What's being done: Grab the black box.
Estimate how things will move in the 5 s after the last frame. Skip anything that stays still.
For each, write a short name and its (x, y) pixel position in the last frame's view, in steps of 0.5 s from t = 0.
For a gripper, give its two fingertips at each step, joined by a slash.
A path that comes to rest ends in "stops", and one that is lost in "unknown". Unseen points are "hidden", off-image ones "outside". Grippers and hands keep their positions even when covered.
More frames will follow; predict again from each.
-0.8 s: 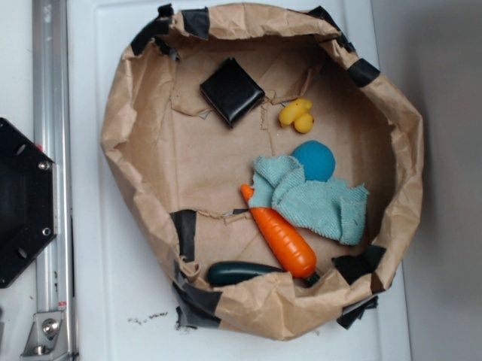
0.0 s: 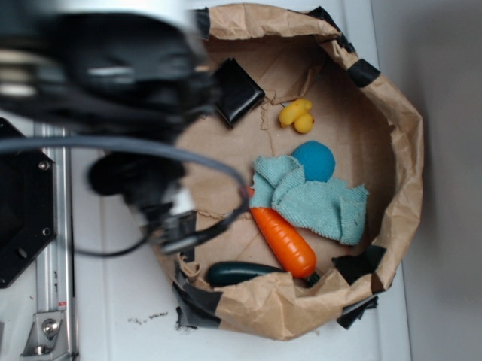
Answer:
black box: (232, 92) (232, 92) hidden hidden (232, 92) (232, 92) (232, 92) (232, 92) (232, 92) (238, 108) (248, 136)
robot gripper: (181, 207)/(154, 75) (213, 167)/(195, 63) (226, 149)/(209, 54) (238, 148)/(217, 51) (240, 148)/(216, 51) (238, 142)/(212, 50) (235, 134)/(209, 49) (248, 125)/(216, 49) (256, 121)/(223, 55) (259, 140)/(239, 66) (269, 171)/(264, 77)

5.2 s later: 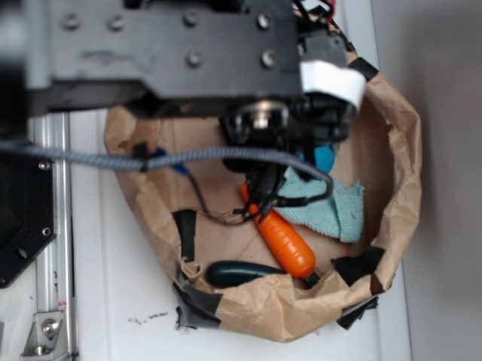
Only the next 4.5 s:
black box: (248, 136) (248, 136) (248, 136) (248, 136) (248, 136) (251, 135) (264, 130) (264, 130) (262, 129) (257, 125)
robot gripper: (265, 177)/(270, 79) (237, 177)/(248, 79) (209, 177)/(226, 79) (195, 176)/(232, 86) (189, 170)/(255, 93) (194, 161)/(269, 93) (221, 148)/(290, 86) (233, 155)/(297, 103) (234, 150)/(294, 103) (228, 149)/(289, 99)

